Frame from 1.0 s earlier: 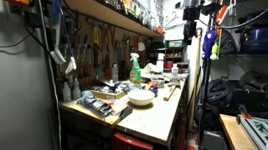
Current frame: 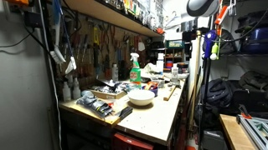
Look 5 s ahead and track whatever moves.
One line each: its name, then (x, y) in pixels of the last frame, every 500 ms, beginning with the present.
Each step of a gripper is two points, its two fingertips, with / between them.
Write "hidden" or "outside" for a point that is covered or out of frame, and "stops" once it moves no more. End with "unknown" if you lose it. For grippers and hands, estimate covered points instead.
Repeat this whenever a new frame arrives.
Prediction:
small clear bottle with white label: (175, 73) (175, 73) (175, 73) (175, 73) (175, 73) (175, 71) (175, 67) (175, 62) (177, 66) (178, 69) (178, 70)
gripper: (189, 58)/(188, 61) (193, 68)/(189, 71) (189, 67)/(183, 68) (182, 65)/(174, 66) (180, 69)/(172, 70) (178, 71)/(173, 72) (178, 66)/(173, 66) (178, 56)/(173, 56) (181, 64)/(175, 64) (182, 67)/(176, 67) (181, 70)/(176, 69)

